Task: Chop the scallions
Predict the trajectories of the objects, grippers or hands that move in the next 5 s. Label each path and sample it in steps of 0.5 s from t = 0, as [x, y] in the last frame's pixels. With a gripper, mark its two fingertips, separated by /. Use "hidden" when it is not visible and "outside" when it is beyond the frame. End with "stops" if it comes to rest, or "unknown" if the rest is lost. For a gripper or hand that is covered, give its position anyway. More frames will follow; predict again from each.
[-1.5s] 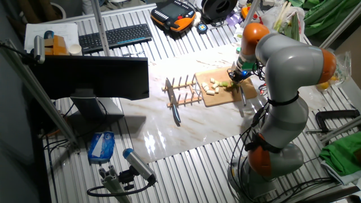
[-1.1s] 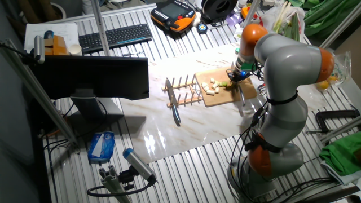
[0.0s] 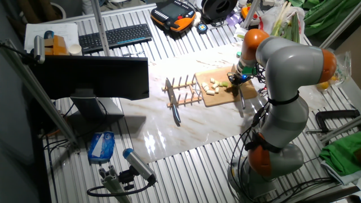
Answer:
robot gripper: [235, 87]/[238, 86] [234, 86]/[237, 86] [233, 86]/[236, 85] [233, 85]/[236, 84] [232, 83]/[235, 83] [232, 82]/[235, 81] stops

